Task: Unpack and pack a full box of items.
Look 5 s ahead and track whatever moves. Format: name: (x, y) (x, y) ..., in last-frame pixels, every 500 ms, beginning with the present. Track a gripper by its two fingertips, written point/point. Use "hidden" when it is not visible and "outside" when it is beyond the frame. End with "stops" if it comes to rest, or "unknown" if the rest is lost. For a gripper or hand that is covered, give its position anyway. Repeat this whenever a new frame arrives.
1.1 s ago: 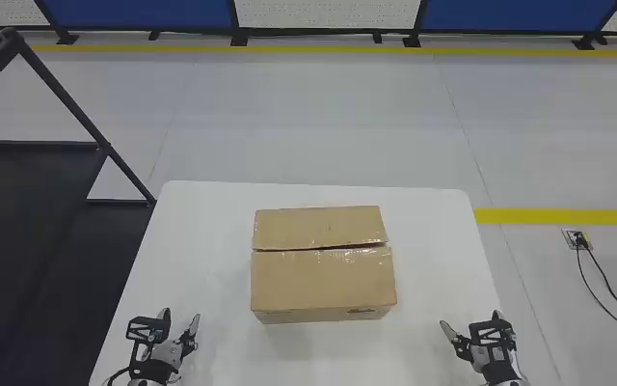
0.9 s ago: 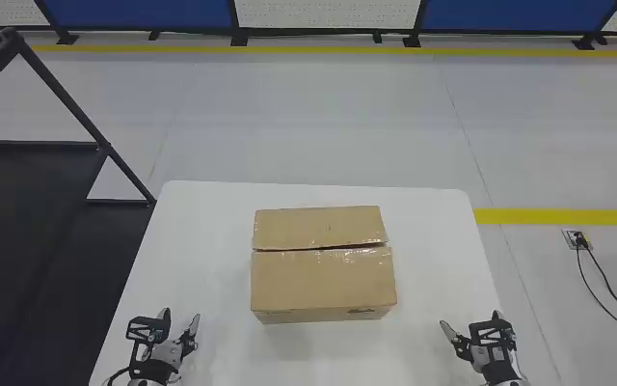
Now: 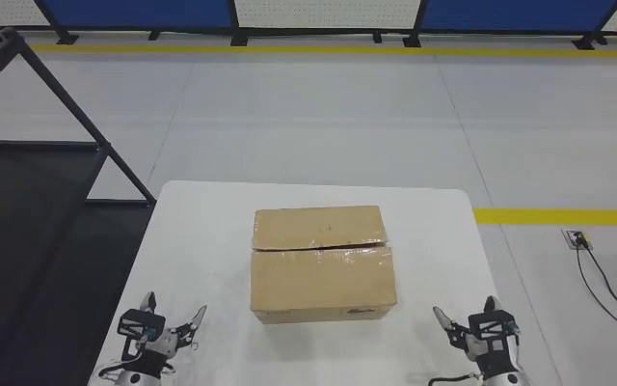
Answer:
cardboard box: (323, 264) (323, 264) (323, 264) (323, 264) (323, 264) (323, 264) (323, 268) (324, 276) (325, 286) stops
robot's left gripper: (146, 294)/(208, 309) (157, 280)/(220, 299) (152, 271)/(216, 287) (142, 272)/(205, 284) (163, 269)/(219, 279) (158, 272)/(211, 280) (175, 268)/(226, 283) (183, 268)/(234, 287) (208, 279)/(254, 314) (221, 287)/(265, 326) (218, 287)/(263, 323)
robot's right gripper: (429, 312)/(491, 300) (421, 292)/(484, 280) (401, 292)/(443, 274) (395, 282)/(422, 269) (393, 261)/(405, 257) (404, 265)/(389, 256) (431, 330)/(396, 294) (425, 340)/(395, 301) (400, 361)/(382, 324) (395, 345)/(381, 316) (402, 312)/(385, 295)

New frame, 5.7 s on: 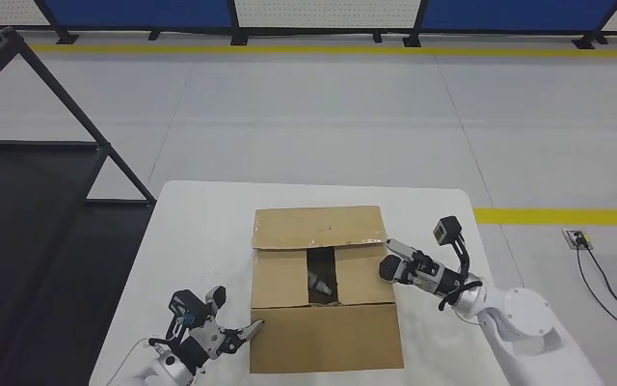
cardboard box: (325, 288) (325, 288) (324, 282) (324, 276) (324, 277) (324, 278) (323, 281) (323, 278) stops
robot's left gripper: (219, 286)/(264, 323) (219, 286)/(264, 323) (219, 286)/(264, 323) (219, 286)/(264, 323) (219, 286)/(264, 323) (219, 286)/(264, 323) (219, 286)/(264, 323) (219, 287)/(264, 323) (218, 287)/(264, 322) (211, 284)/(254, 318) (178, 272)/(219, 293)
robot's right gripper: (390, 241)/(382, 265) (376, 217)/(371, 248) (381, 179)/(369, 214) (383, 156)/(370, 193) (385, 155)/(369, 193) (374, 143)/(362, 185) (367, 152)/(363, 194) (374, 148)/(369, 190) (358, 156)/(344, 196) (348, 171)/(340, 209) (299, 218)/(317, 246)

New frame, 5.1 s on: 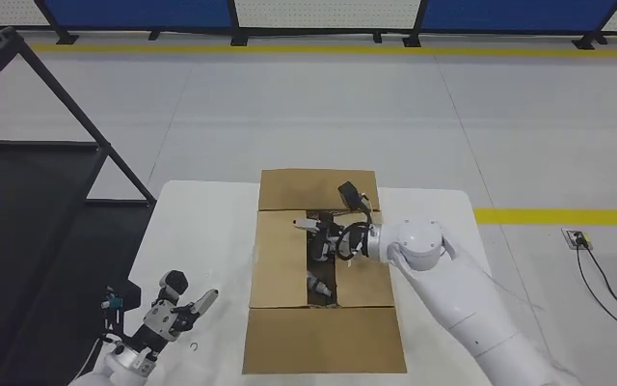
robot's left gripper: (176, 272)/(217, 293) (177, 274)/(218, 295) (190, 276)/(237, 308) (194, 268)/(244, 294) (177, 266)/(226, 280) (162, 274)/(210, 282) (167, 279)/(213, 283) (169, 280)/(215, 284) (132, 260)/(184, 266) (127, 237)/(181, 263) (269, 243)/(315, 288)
robot's right gripper: (295, 221)/(314, 248) (285, 211)/(299, 240) (263, 198)/(271, 230) (228, 211)/(242, 239) (237, 205)/(246, 231) (275, 185)/(272, 214) (290, 186)/(283, 215) (299, 189)/(291, 217) (306, 199)/(299, 225) (349, 206)/(339, 228) (394, 232)/(379, 248)

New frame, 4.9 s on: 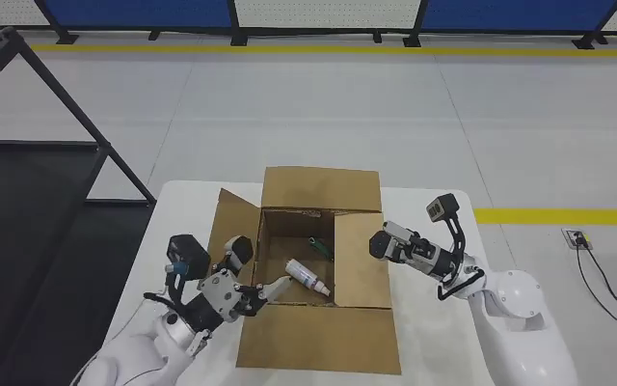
robot's left gripper: (243, 238)/(291, 281) (281, 245)/(327, 290) (307, 254)/(342, 264) (326, 260)/(359, 254) (336, 257)/(367, 252) (346, 246)/(375, 251) (383, 249)/(417, 259) (393, 251)/(428, 258) (388, 251)/(422, 256) (398, 246)/(433, 249) (376, 231)/(407, 240)
robot's right gripper: (387, 225)/(371, 241) (398, 235)/(384, 251) (447, 256)/(410, 262) (460, 281)/(421, 282) (441, 292)/(409, 290) (438, 314)/(399, 301) (447, 336)/(401, 310) (459, 328)/(413, 305) (456, 317)/(415, 298) (456, 313)/(417, 296) (444, 263)/(425, 267)

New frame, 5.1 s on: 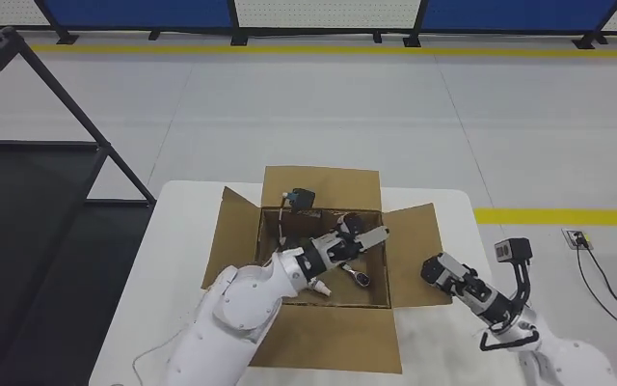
robot's left gripper: (358, 221)/(387, 231) (257, 214)/(269, 221) (248, 221)/(259, 223) (226, 239)/(233, 229) (218, 249)/(222, 235) (215, 254)/(218, 238) (164, 226)/(150, 221) (120, 234)/(82, 238) (126, 234)/(91, 235) (110, 244)/(62, 242) (108, 246)/(57, 245)
robot's right gripper: (442, 257)/(426, 264) (441, 240)/(427, 261) (431, 243)/(420, 262) (422, 242)/(418, 263) (422, 244)/(421, 267) (418, 246)/(421, 269) (408, 226)/(412, 240) (341, 232)/(362, 239) (318, 259)/(343, 249) (301, 275)/(340, 246) (301, 273)/(341, 246)

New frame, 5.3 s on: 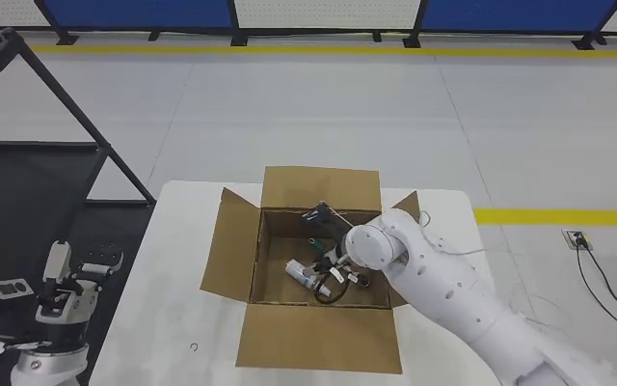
green-handled ratchet wrench: (339, 262) (339, 262) (339, 262) (339, 262) (337, 262) (330, 257) (327, 246) (371, 238) (425, 242) (466, 263) (479, 275)
robot's right gripper: (302, 276)/(343, 248) (317, 277)/(352, 244) (328, 269)/(346, 252) (332, 269)/(345, 256) (336, 266)/(340, 262) (325, 258)/(330, 254) (312, 247)/(317, 241) (347, 230)/(355, 225) (420, 248)/(430, 245) (463, 265)/(473, 265) (470, 278)/(477, 278)

